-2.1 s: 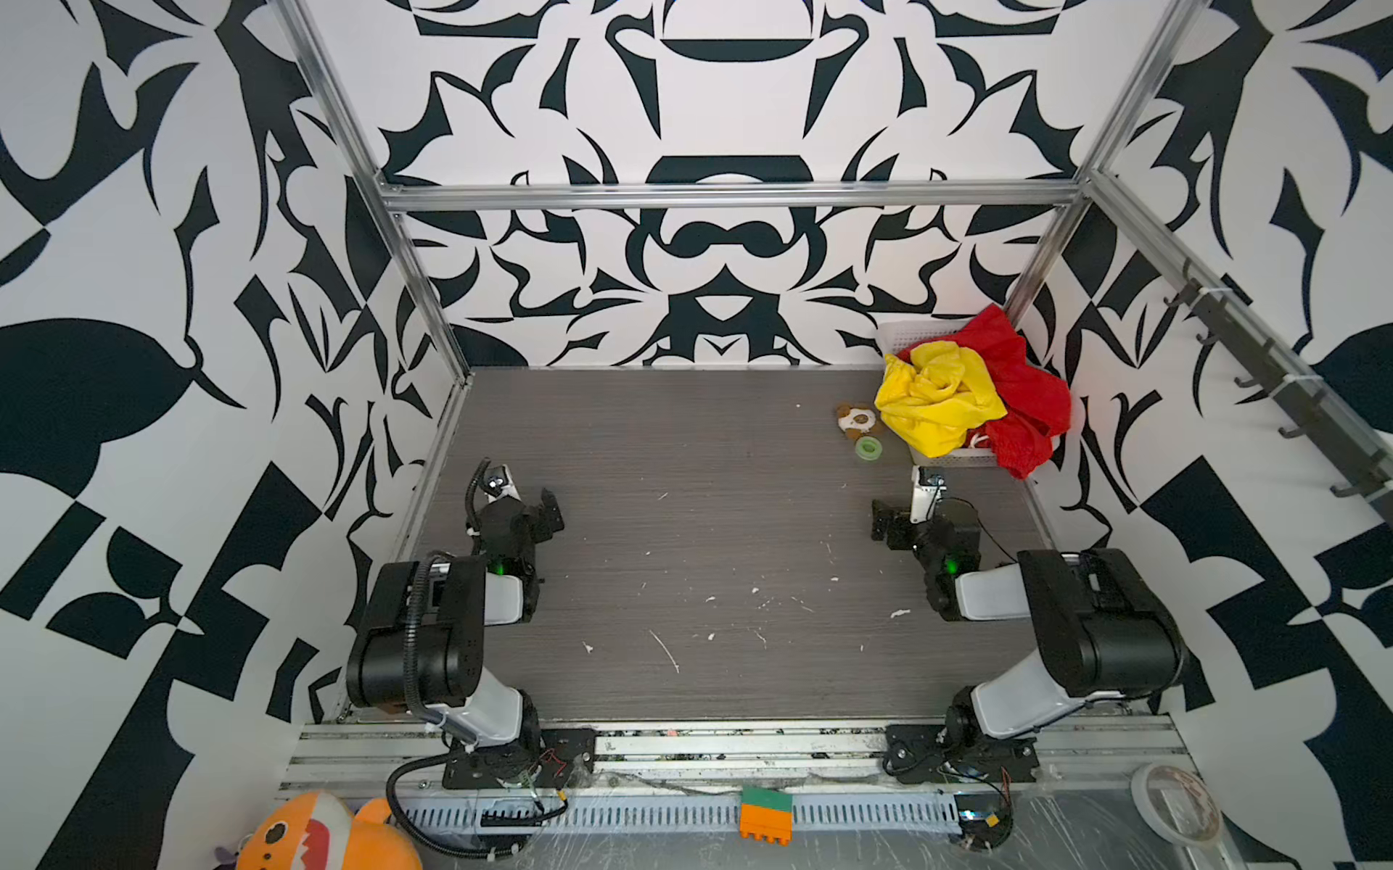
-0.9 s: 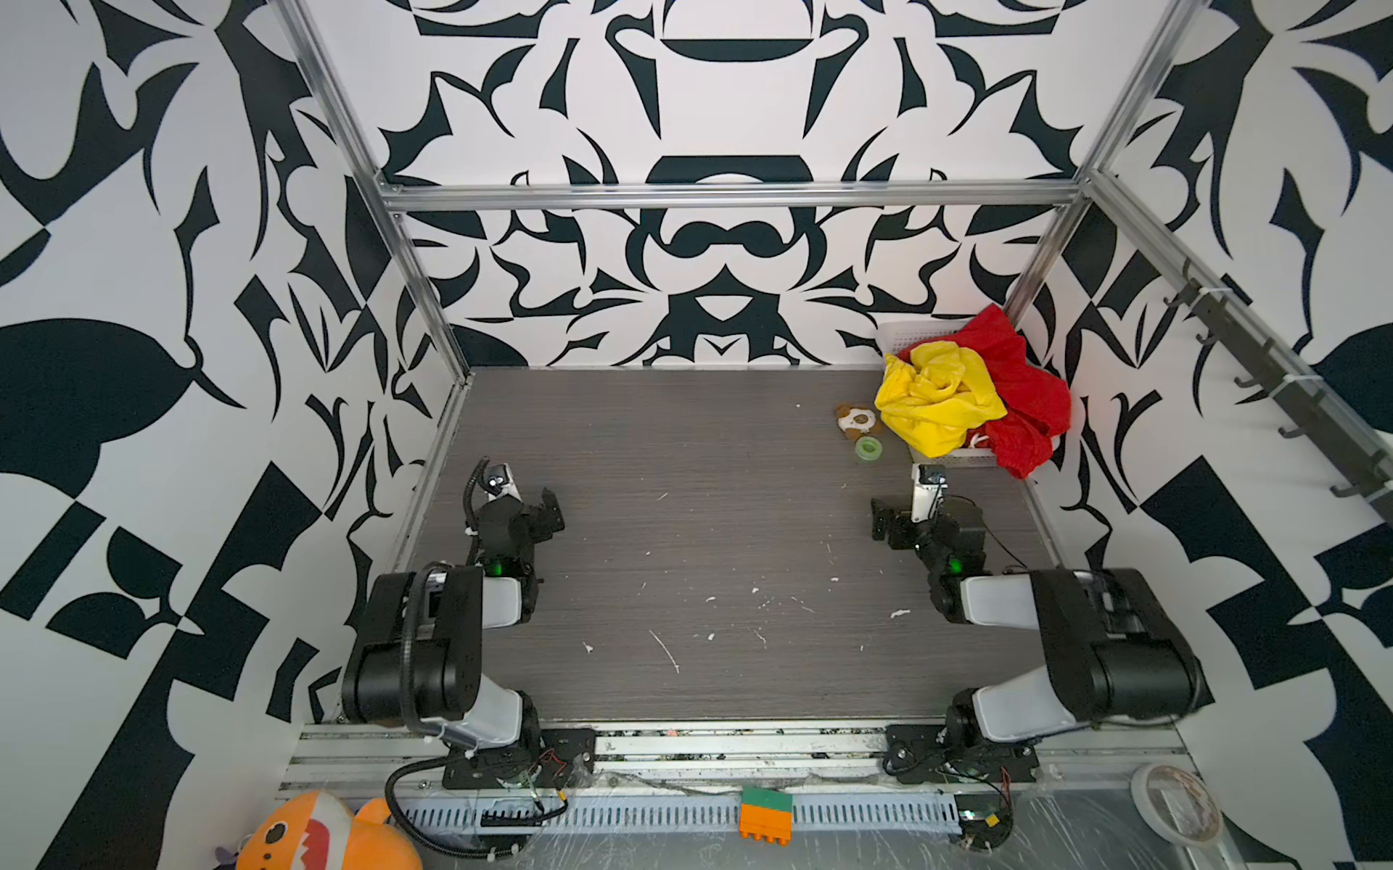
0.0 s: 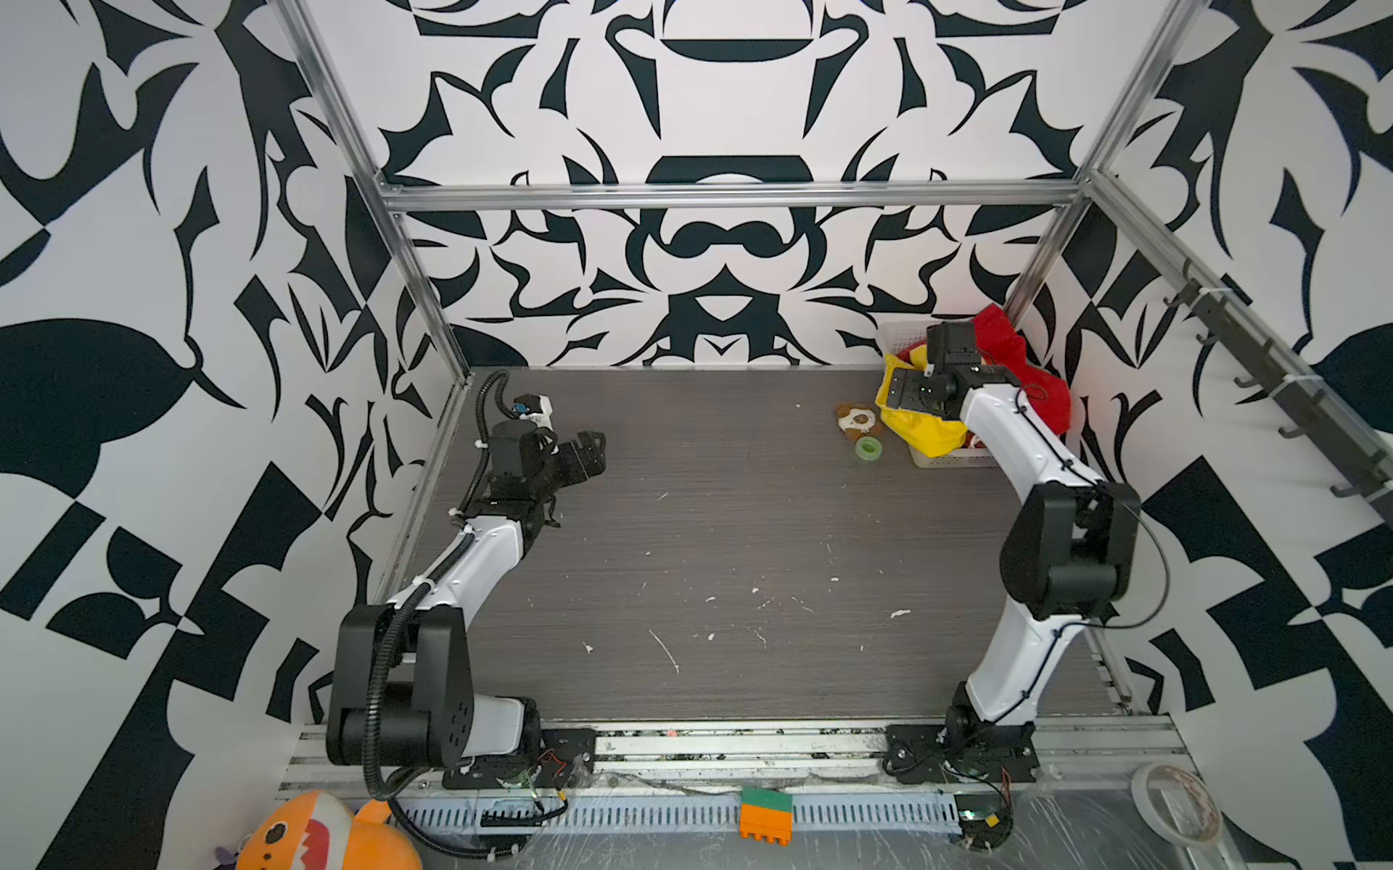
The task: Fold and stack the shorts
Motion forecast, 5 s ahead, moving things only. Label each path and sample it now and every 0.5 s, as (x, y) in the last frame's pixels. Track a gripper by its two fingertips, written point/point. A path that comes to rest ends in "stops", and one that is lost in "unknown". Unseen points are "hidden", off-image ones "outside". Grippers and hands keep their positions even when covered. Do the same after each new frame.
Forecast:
yellow shorts: (938, 398) (938, 400) (943, 374) (949, 298) (803, 407) (715, 541) (680, 536) (694, 533) stops
robot's left gripper: (560, 449)/(602, 437) (557, 447)/(599, 432) (555, 442)/(597, 428) (549, 425)/(592, 413) (550, 446)/(594, 436) (541, 483)/(586, 468) (540, 506)/(584, 488) (552, 534)/(593, 512) (559, 547)/(597, 525) (569, 549)/(604, 527) (577, 548)/(610, 527)
robot's right gripper: (899, 391)/(954, 401) (929, 396)/(933, 397) (968, 325)/(969, 325) (990, 251)/(991, 251) (841, 360)/(842, 360) (708, 500)/(708, 500) (739, 483)/(773, 474) (679, 545)/(716, 516) (630, 608)/(660, 549) (665, 578)/(668, 516) (658, 582)/(651, 547)

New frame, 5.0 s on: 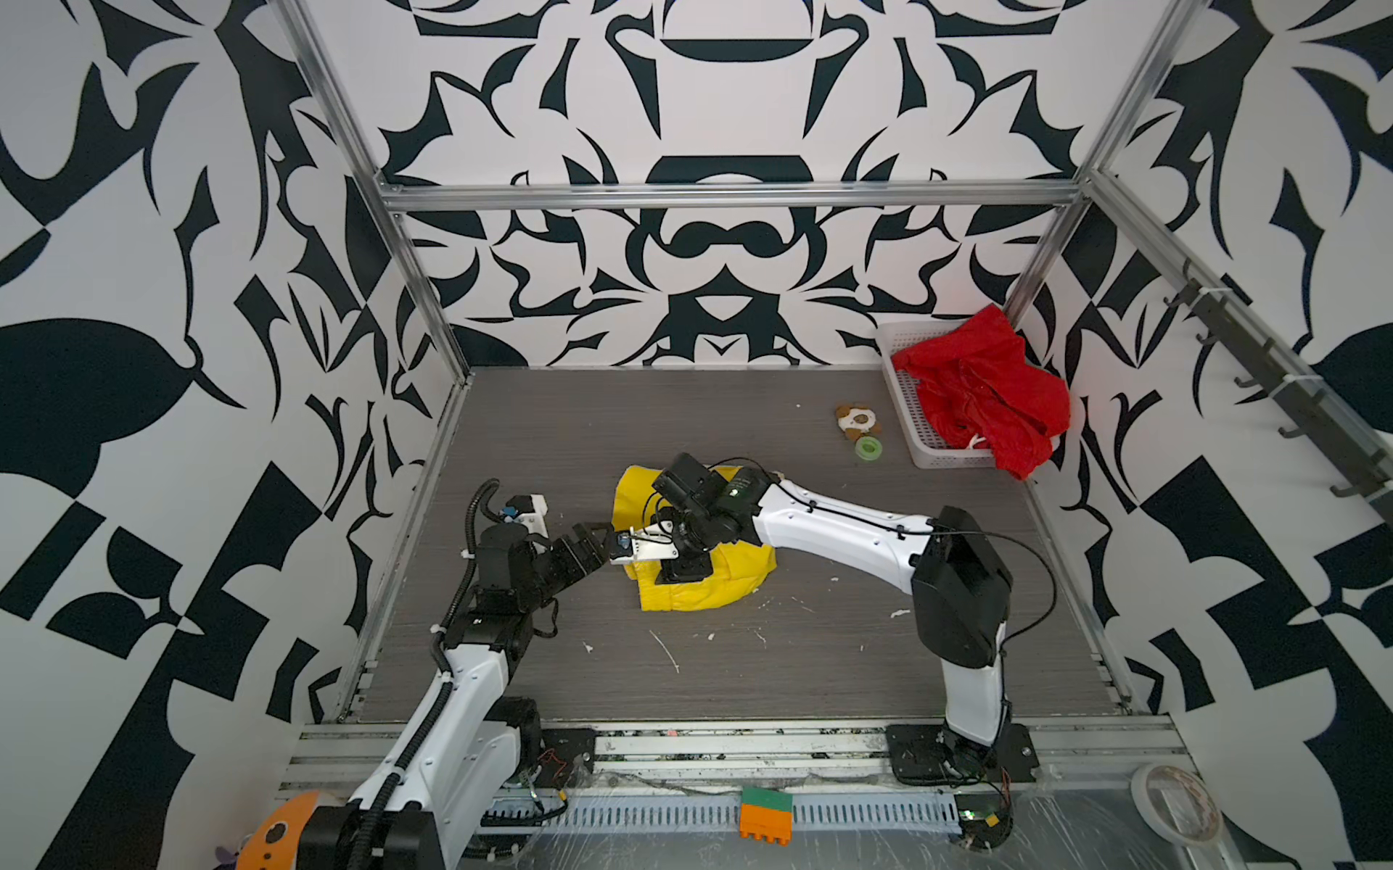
yellow shorts: (696, 537) (697, 540) (699, 544) (703, 539) (690, 496) (684, 460) (656, 461) (671, 456) (699, 446) (687, 507) (686, 521)
robot's left gripper: (577, 548)/(610, 527) (601, 546)/(629, 531) (639, 573)/(665, 565) (676, 569)/(680, 568) (639, 439)/(642, 438) (536, 328)/(541, 325) (528, 294)/(533, 292) (530, 208)/(535, 206) (554, 430)/(557, 428) (525, 522)/(545, 503) (609, 539)/(627, 526)
robot's right gripper: (658, 582)/(651, 547) (693, 587)/(692, 586) (707, 600)/(706, 599) (708, 589)/(708, 588) (761, 485)/(761, 484) (804, 417)/(804, 416) (777, 371)/(778, 369) (770, 273)/(771, 273) (779, 458)/(779, 457) (770, 581)/(786, 540) (793, 548)/(828, 548)

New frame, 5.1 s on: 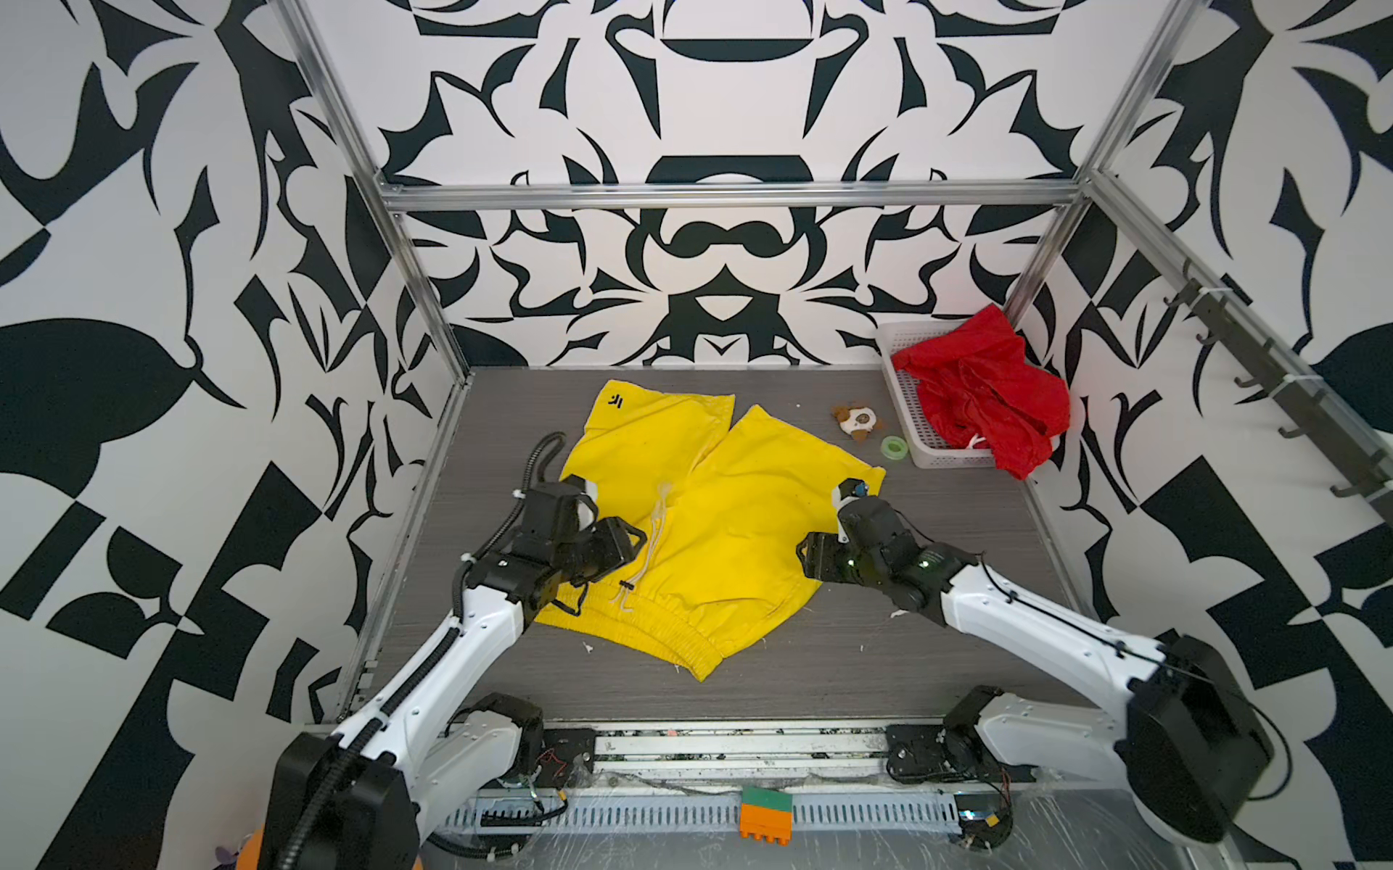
yellow shorts: (686, 522) (683, 523) (662, 533) (653, 535) (653, 535) (650, 530) (640, 511) (633, 496) (643, 497) (655, 499) (667, 501)
robot's left gripper: (626, 547)/(643, 537) (670, 614)/(688, 608) (717, 615)/(736, 611) (713, 592)/(737, 587) (630, 668)/(655, 659) (630, 676)/(655, 666) (660, 651)/(683, 642) (702, 579)/(728, 572) (697, 601)/(718, 596) (783, 601)/(803, 599) (765, 587)/(787, 587)
robot's right gripper: (798, 550)/(832, 553) (783, 544)/(811, 551) (739, 483)/(764, 488) (785, 483)/(819, 488) (788, 608)/(823, 621) (786, 600)/(789, 602) (785, 524)/(786, 524) (789, 425)/(814, 431) (794, 560)/(817, 569) (816, 576)/(838, 590) (823, 588)/(845, 608)

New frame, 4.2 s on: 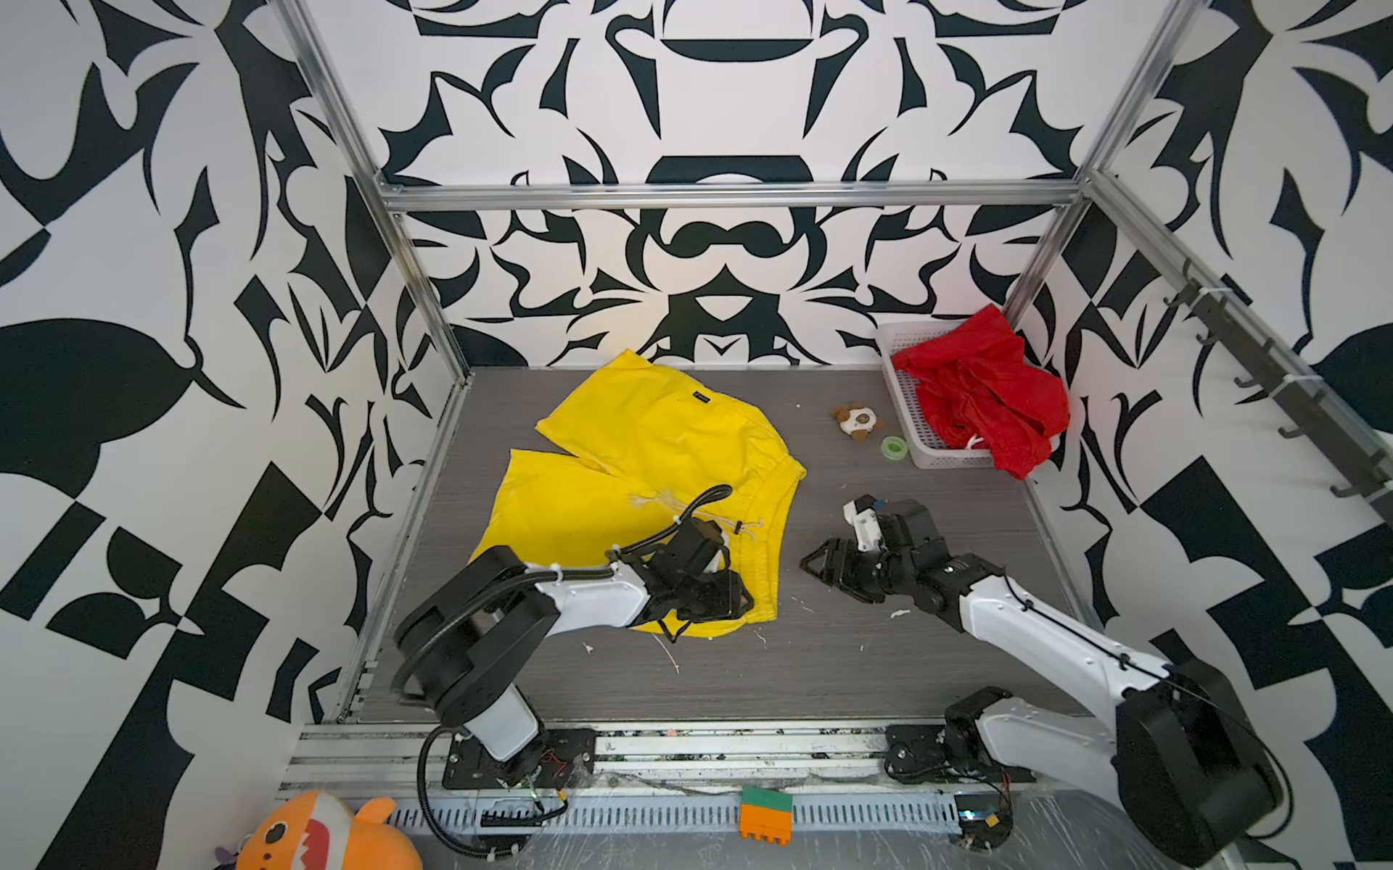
yellow shorts: (649, 498) (660, 500) (672, 502) (677, 502) (677, 503) (679, 505) (680, 507) (685, 508) stops
robot's left gripper: (732, 609)/(753, 606) (780, 598)/(802, 597) (764, 592)/(788, 598) (784, 583)/(800, 611) (794, 604)/(799, 616) (803, 596)/(806, 603) (797, 589)/(805, 609) (685, 510)/(706, 518) (609, 519)/(629, 513) (591, 489)/(609, 480) (584, 531)/(602, 517)
robot's right gripper: (802, 563)/(824, 575) (830, 576)/(852, 594) (824, 582)/(845, 602) (838, 568)/(857, 589) (834, 580)/(852, 603) (819, 569)/(832, 596) (805, 582)/(809, 589) (818, 570)/(819, 571) stops

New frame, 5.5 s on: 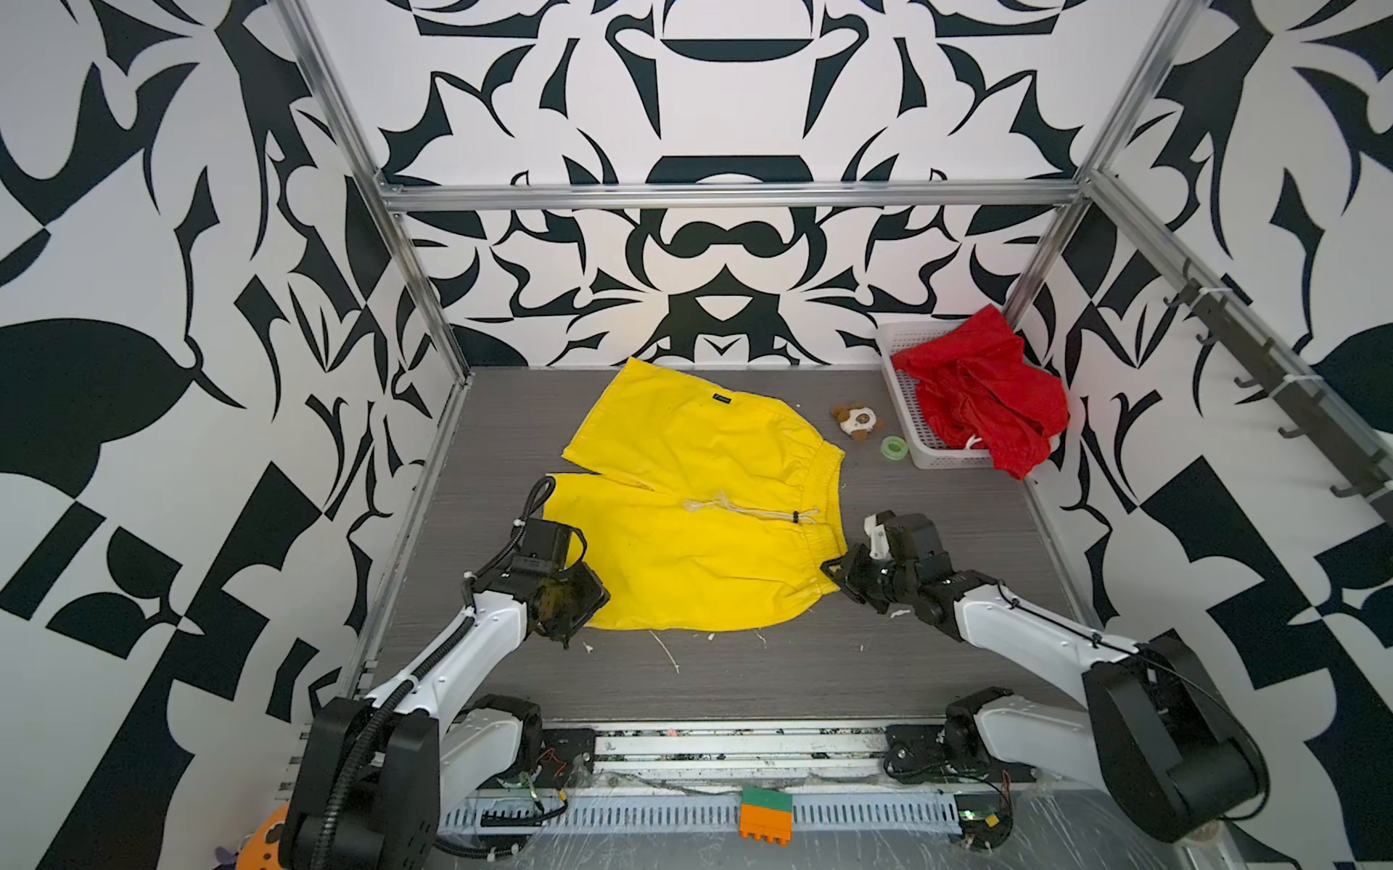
robot's left gripper: (590, 612)/(607, 595) (566, 609)/(581, 589) (544, 608)/(559, 584) (538, 644)/(548, 619) (536, 633)/(547, 609) (537, 616)/(538, 615) (502, 595)/(502, 594) (472, 549)/(473, 548) (489, 443)/(490, 442) (513, 409)/(514, 408) (531, 384)/(532, 383)
robot's right gripper: (824, 572)/(824, 573) (835, 577)/(836, 578) (837, 575)/(838, 576) (835, 572)/(836, 573) (835, 572)/(835, 572) (836, 571)/(836, 572) (821, 614)/(822, 614) (828, 612)/(829, 613) (831, 579)/(832, 579) (831, 574)/(831, 575) (830, 567)/(831, 568)

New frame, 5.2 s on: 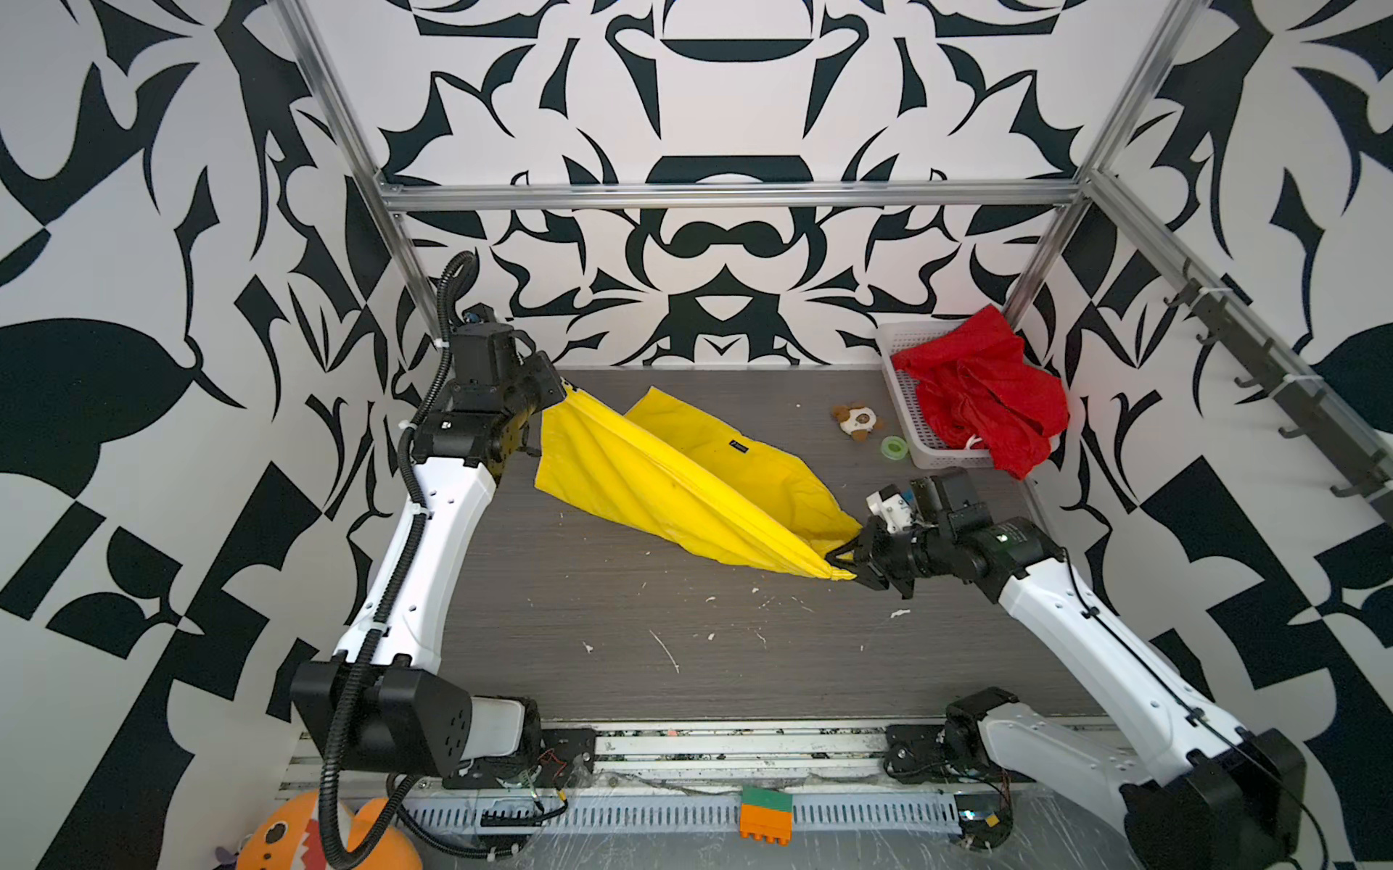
yellow shorts: (690, 485) (692, 485) (695, 483) (699, 483) (702, 486) (706, 490) (709, 493) stops
robot's left gripper: (537, 370)/(538, 370) (556, 366)/(557, 366) (579, 349)/(580, 349) (593, 351)/(593, 351) (605, 350)/(605, 349) (621, 359)/(622, 358) (631, 368)/(632, 368) (615, 361)/(632, 356) (605, 371)/(625, 365) (602, 436)/(623, 428) (556, 464)/(580, 449)
robot's right gripper: (830, 564)/(831, 565) (830, 564)/(831, 564) (830, 563)/(831, 564) (830, 561)/(831, 562) (829, 555)/(830, 556) (829, 554)/(830, 554) (832, 549)/(832, 550) (844, 530)/(858, 557) (872, 501)/(907, 522) (850, 525)/(880, 544) (846, 523)/(868, 538)

